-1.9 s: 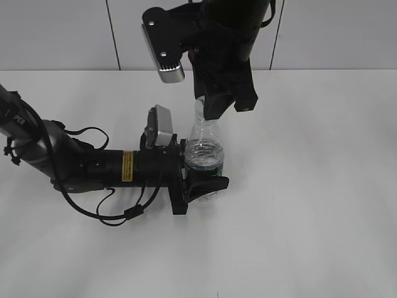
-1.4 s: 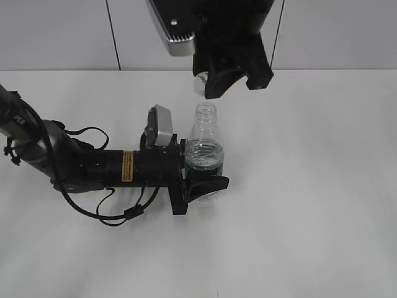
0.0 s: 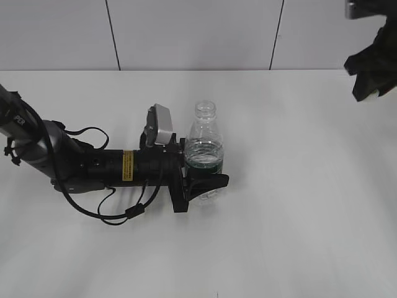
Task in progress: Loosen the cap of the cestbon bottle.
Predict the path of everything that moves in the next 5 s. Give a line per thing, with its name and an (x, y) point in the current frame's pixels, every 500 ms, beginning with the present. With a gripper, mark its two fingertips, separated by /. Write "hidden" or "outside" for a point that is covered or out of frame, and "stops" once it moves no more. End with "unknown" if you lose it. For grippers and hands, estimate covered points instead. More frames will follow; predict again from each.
white and green bottle cap: (370, 94) (346, 126) (334, 139) (332, 139) (331, 141) stops
robot's left gripper: (222, 160)/(227, 177) (222, 159)/(227, 176) (220, 155)/(227, 172) (219, 153)/(226, 169) (219, 153)/(226, 169) (219, 153)/(226, 169) (218, 152)/(227, 169) (217, 151)/(228, 170) (222, 117)/(233, 137) (226, 66)/(238, 86) (199, 6)/(222, 21)
robot's right gripper: (360, 99)/(375, 94) (335, 134)/(348, 129) (328, 139)/(341, 135) (326, 145)/(339, 141) (321, 146)/(342, 140) (318, 146)/(341, 141) (321, 138)/(345, 132) (321, 138)/(345, 133) (321, 138)/(345, 133) (321, 139)/(345, 133) (329, 115)/(356, 108)

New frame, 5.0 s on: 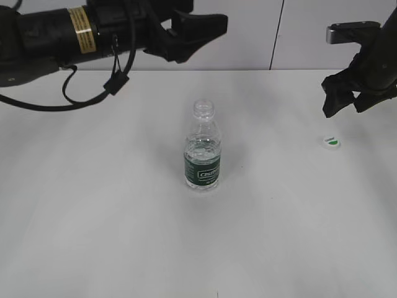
robot's left gripper: (199, 6)/(222, 21) (100, 14)/(133, 14) (7, 76)/(44, 74) outside/(25, 87) (0, 62)/(38, 66) outside outside stops
robot's right gripper: (329, 115)/(356, 108) (337, 101)/(365, 96) (342, 110)/(370, 106) (355, 111)/(385, 105) (360, 111)/(391, 106) (361, 113)/(391, 108) (357, 113)/(387, 109) (360, 101)/(391, 97) (366, 85)/outside (392, 46)/outside outside

